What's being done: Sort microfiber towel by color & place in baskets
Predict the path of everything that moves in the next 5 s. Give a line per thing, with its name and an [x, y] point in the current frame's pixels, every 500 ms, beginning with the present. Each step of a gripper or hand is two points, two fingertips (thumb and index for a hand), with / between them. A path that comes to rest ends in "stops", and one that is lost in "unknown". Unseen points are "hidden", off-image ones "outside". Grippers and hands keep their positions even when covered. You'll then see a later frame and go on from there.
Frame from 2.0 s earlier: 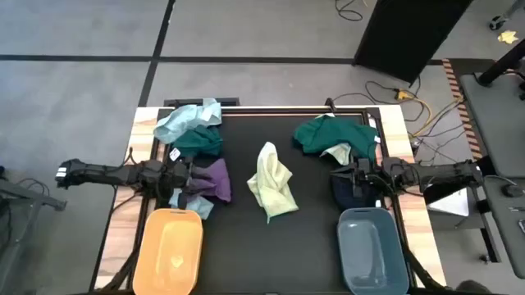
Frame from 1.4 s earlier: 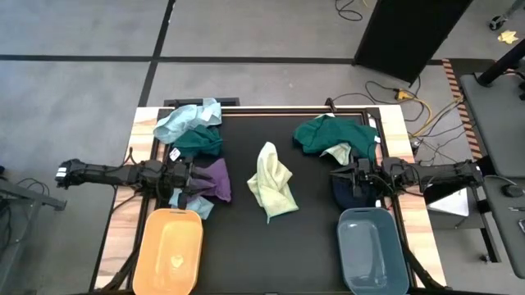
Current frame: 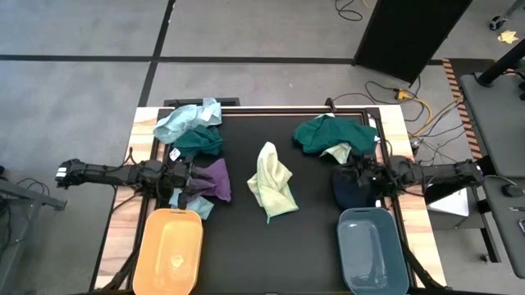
pale green towel: [272, 184] [272, 184] [272, 184] [276, 184] [290, 196] [341, 226] [369, 242] [365, 242] stops
right gripper: [334, 167]/[334, 171] [322, 178]/[323, 186] [278, 188]/[279, 205] [277, 184]/[277, 203] [286, 197]/[287, 205] [332, 222]/[335, 226] [358, 239]/[362, 242] [352, 236]/[362, 246] [346, 227]/[362, 246] [336, 189]/[344, 211] [331, 156]/[332, 175]

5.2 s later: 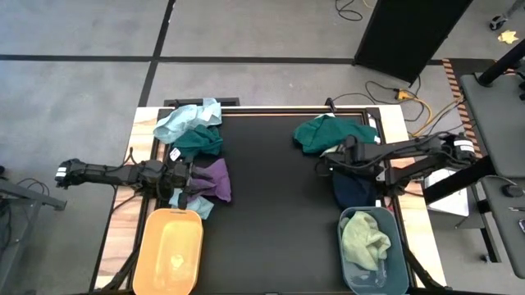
pale green towel: [339, 145] [326, 144] [318, 142] [343, 127] [326, 145] [353, 198] [363, 222] [365, 228] stops
dark green towel: [336, 135] [326, 138] [314, 140] [319, 135] [324, 134] stops
right gripper: [331, 148]/[332, 166] [321, 148]/[321, 158] [321, 141]/[321, 145] [343, 126]/[343, 130] [337, 143]/[338, 148] [358, 180]/[361, 183] [360, 213]/[364, 216] [353, 225]/[357, 229] [345, 211]/[350, 219] [338, 191]/[342, 206] [331, 172]/[334, 192]

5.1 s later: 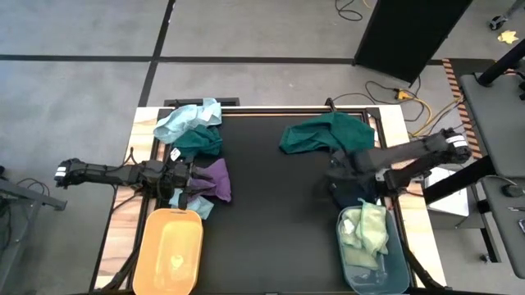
navy towel: [354, 185] [346, 187] [312, 188] [287, 188] [288, 189] [289, 189] [284, 194] [261, 207] [235, 219] [205, 227] [175, 234]
left gripper: [212, 176]/[208, 192] [212, 176]/[208, 191] [212, 175]/[209, 188] [223, 174]/[220, 189] [248, 174]/[246, 193] [274, 174]/[271, 198] [275, 184]/[273, 200] [255, 196]/[253, 205] [232, 209]/[231, 213] [206, 220]/[204, 223] [180, 232]/[177, 234]
right gripper: [330, 168]/[332, 189] [327, 177]/[329, 188] [294, 179]/[295, 184] [277, 175]/[277, 183] [293, 169]/[292, 185] [310, 163]/[308, 188] [317, 162]/[314, 187] stops

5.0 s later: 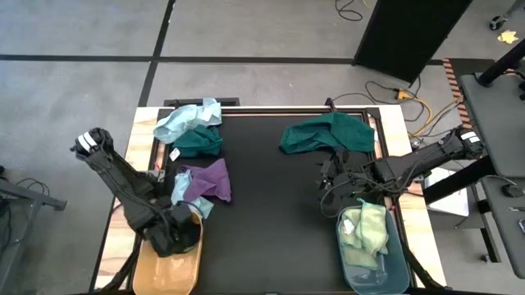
dark green towel: [197, 142] [197, 142] [197, 142] [197, 142] [198, 142] [204, 153] [217, 193] [207, 212] [190, 226] [174, 239] [174, 240]
left gripper: [180, 232]/[177, 234] [189, 225]/[171, 238] [205, 180]/[197, 201] [215, 144]/[216, 170] [211, 144]/[214, 163] [217, 164]/[217, 169] [212, 196]/[210, 200] [200, 213]/[197, 217] [185, 226]/[183, 230] [171, 239]/[168, 243] [172, 239]/[168, 247]

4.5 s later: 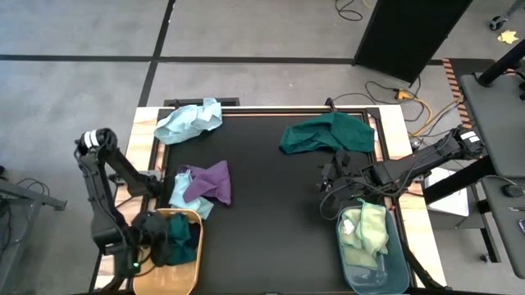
left gripper: [171, 239]/[168, 243] [172, 239]/[168, 247] [174, 239]/[167, 250] [171, 236]/[163, 253] [168, 232]/[159, 256] [195, 190]/[185, 215] [205, 137]/[203, 161] [189, 119]/[208, 127] [182, 118]/[204, 122] [185, 120]/[197, 122] [187, 116]/[191, 117]
right gripper: [317, 166]/[316, 187] [317, 166]/[316, 187] [317, 166]/[316, 187] [317, 166]/[316, 187] [317, 166]/[316, 187] [318, 169]/[316, 192] [319, 179]/[317, 203] [306, 198]/[306, 222] [307, 201]/[305, 225] stops
gloved hand: outside outside outside outside outside outside outside [190, 287]/[182, 269] [195, 278]/[186, 251] [198, 273]/[189, 238] [187, 283]/[177, 259]

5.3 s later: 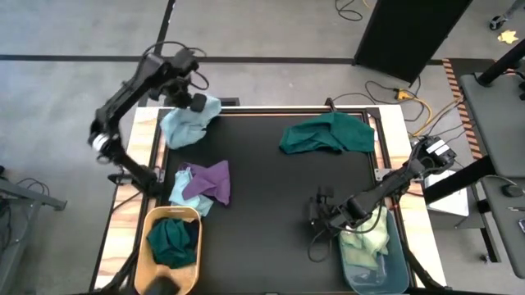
light blue towel: [189, 121] [209, 139] [230, 158] [246, 172] [244, 172] [244, 172] [261, 187] [283, 205] [326, 217] [384, 224] [370, 240]
left gripper: [184, 109]/[188, 111] [211, 143]/[213, 145] [239, 176]/[238, 180] [258, 202]/[253, 210] [243, 196]/[232, 220] [220, 196]/[209, 219] [220, 199]/[208, 220] [225, 202]/[213, 224] [230, 202]/[218, 224] [232, 197]/[221, 221] [230, 192]/[218, 216]
right gripper: [311, 199]/[308, 224] [303, 199]/[300, 223] [296, 199]/[293, 223] [285, 196]/[283, 220] [260, 181]/[260, 205] [243, 173]/[244, 192] [262, 186]/[264, 200] [290, 204]/[292, 213] [342, 203]/[345, 208] [407, 187]/[410, 192] [379, 227]/[382, 232]

